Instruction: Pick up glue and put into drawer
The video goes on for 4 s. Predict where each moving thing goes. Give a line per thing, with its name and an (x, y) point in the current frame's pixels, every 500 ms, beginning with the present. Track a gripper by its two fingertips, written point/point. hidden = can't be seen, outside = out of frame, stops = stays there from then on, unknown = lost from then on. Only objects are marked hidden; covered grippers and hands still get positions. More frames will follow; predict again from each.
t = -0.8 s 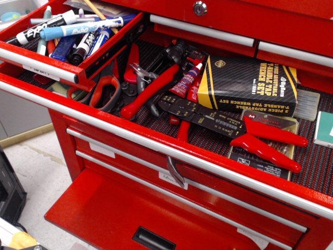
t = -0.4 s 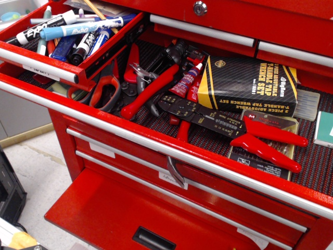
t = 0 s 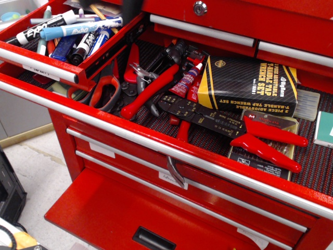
red glue tube with white cap: (186, 81) (186, 81) (186, 81) (186, 81) (186, 81) (187, 80) (185, 81) (174, 74) (113, 24)
black robot gripper: (87, 10)/(127, 21) (138, 53)/(173, 68) (155, 66)/(183, 82) (165, 73)/(195, 87) (174, 78)/(206, 89) (178, 80)/(206, 86) (176, 83)/(196, 86) (166, 77)/(178, 80) (140, 51)/(152, 54)

